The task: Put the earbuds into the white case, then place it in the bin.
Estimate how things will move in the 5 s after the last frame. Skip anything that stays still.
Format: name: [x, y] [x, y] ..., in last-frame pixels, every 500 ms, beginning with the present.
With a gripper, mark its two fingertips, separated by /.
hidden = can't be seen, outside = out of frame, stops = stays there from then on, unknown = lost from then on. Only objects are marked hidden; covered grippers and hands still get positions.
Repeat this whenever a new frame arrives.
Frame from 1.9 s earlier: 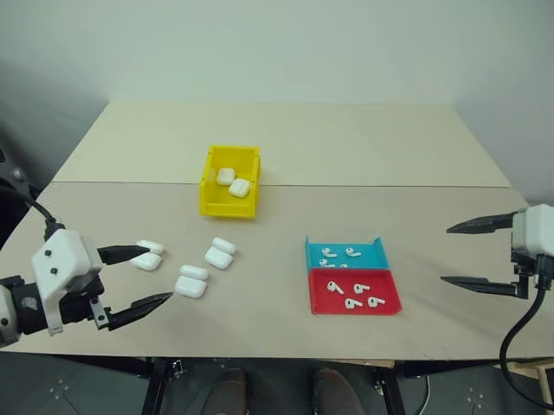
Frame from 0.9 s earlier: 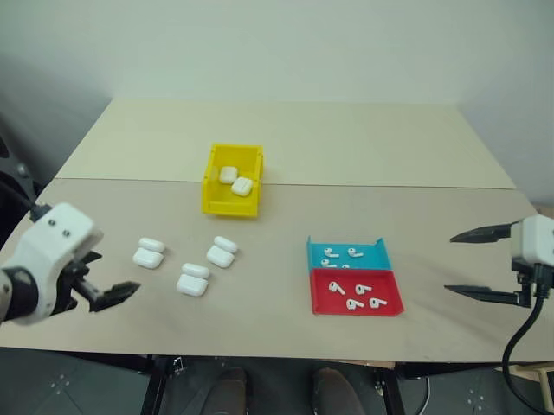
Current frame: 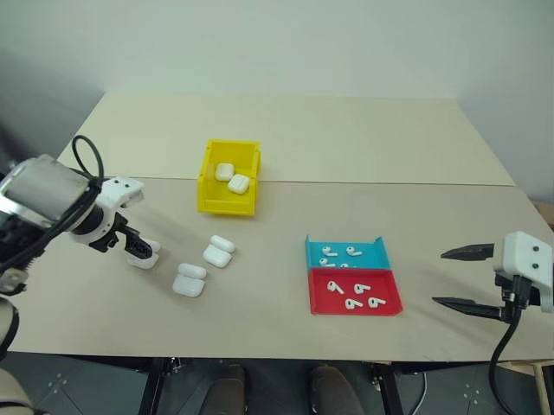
white earbud charging case: [147, 254] [147, 254] [147, 254] [148, 251] [166, 225] [228, 182] [244, 213] [260, 245] [270, 263] stops
left gripper: [127, 229]/[151, 254] [131, 236]/[156, 258] [134, 242]/[160, 261] [136, 244]/[162, 260] [154, 221]/[176, 240] [222, 177]/[245, 202] [239, 203]/[261, 233] [257, 230]/[277, 264] [267, 245]/[287, 281] stops
right gripper: [440, 256]/[431, 298] [442, 259]/[432, 301] [444, 263]/[434, 304] [446, 264]/[435, 305] [447, 259]/[436, 302] [444, 248]/[440, 294] [420, 262]/[417, 298] [396, 275]/[394, 302] [379, 284]/[378, 305] [375, 288]/[375, 306] [374, 289]/[373, 306]

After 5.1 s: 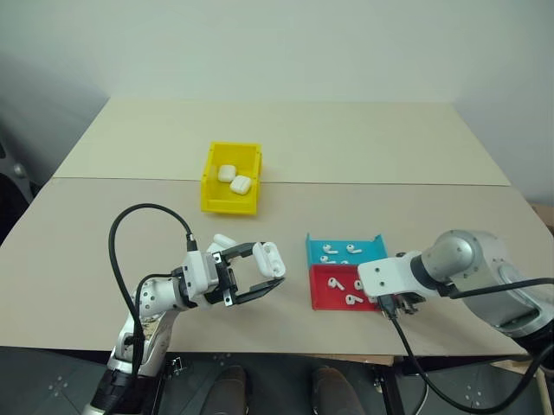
white earbud charging case: [269, 260] [267, 259] [267, 259] [267, 259] [274, 252] [299, 243] [315, 243] [315, 241] [314, 241] [299, 247] [274, 257]
white earbud: [376, 302] [376, 302] [376, 302] [376, 302] hidden hidden [327, 207] [325, 214] [321, 220] [305, 229] [277, 244]
left gripper: [264, 244]/[285, 278] [263, 243]/[284, 276] [263, 243]/[284, 276] [263, 243]/[284, 276] [268, 237]/[290, 271] [293, 227]/[318, 267] [309, 224]/[334, 271] [310, 223]/[335, 271] [309, 224]/[334, 271] [294, 230]/[317, 274] [269, 241]/[291, 280]
right gripper: [374, 290]/[373, 306] [373, 291]/[372, 306] [373, 294]/[372, 303] [373, 294]/[372, 303] [376, 292]/[375, 302] [354, 235]/[351, 249] [328, 201]/[325, 219] [320, 202]/[318, 222] [318, 208]/[314, 227] [328, 215]/[325, 233] [345, 226]/[342, 243]

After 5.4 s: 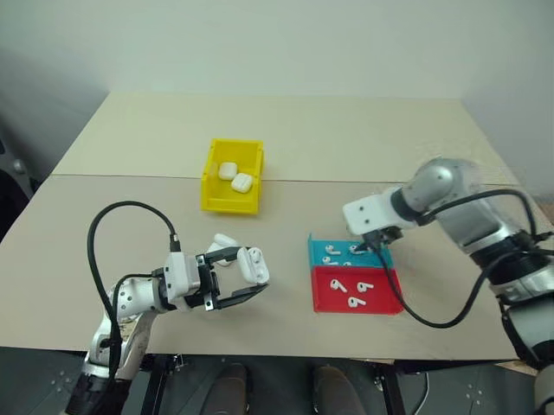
white earbud charging case: [254, 265] [259, 269] [259, 270] [258, 270] [258, 270] [279, 254] [301, 238] [319, 224] [318, 222] [316, 220] [318, 227]
white earbud: [255, 256] [260, 260] [261, 260] [260, 260] [260, 260] [282, 244] [304, 227] [324, 212] [321, 210] [319, 209] [321, 216]
white earbud: [353, 252] [353, 252] [353, 252] [353, 252] [353, 252] [357, 226] [361, 201] [355, 194] [341, 209] [327, 224] [326, 233]
left gripper: [249, 249]/[269, 284] [254, 253]/[274, 287] [255, 253]/[274, 288] [254, 253]/[273, 288] [254, 253]/[273, 288] [275, 237]/[294, 276] [296, 221]/[316, 264] [313, 207]/[336, 253] [312, 207]/[332, 253] [310, 207]/[328, 252] [313, 212]/[328, 253]
right gripper: [358, 235]/[356, 251] [353, 241]/[351, 256] [352, 242]/[350, 255] [351, 243]/[350, 254] [351, 244]/[350, 253] [356, 218]/[353, 229] [362, 191]/[356, 205] [357, 183]/[349, 199] [342, 197]/[334, 219] [327, 211]/[319, 239] [341, 182]/[335, 200]

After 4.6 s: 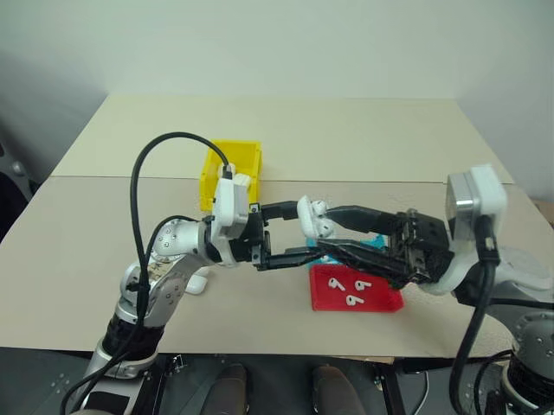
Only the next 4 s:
white earbud charging case: [316, 220] [319, 229] [330, 225] [321, 223] [320, 226] [323, 243] [300, 218] [270, 188] [239, 157]
white earbud: [325, 227] [326, 234] [335, 231] [327, 228] [325, 231] [328, 248] hidden hidden hidden
left gripper: [310, 207]/[327, 252] [314, 213]/[329, 254] [323, 207]/[340, 247] [318, 208]/[333, 245] [317, 211]/[327, 248] [319, 225]/[327, 262] [294, 204]/[308, 231] [260, 178]/[280, 191] [227, 152]/[252, 152]
right gripper: [324, 214]/[316, 243] [345, 175]/[340, 190] [314, 199]/[312, 205] [317, 220]/[316, 224] [317, 221]/[316, 225] [306, 227]/[306, 231] [324, 214]/[323, 218] [345, 200]/[343, 204] [365, 186]/[364, 189]

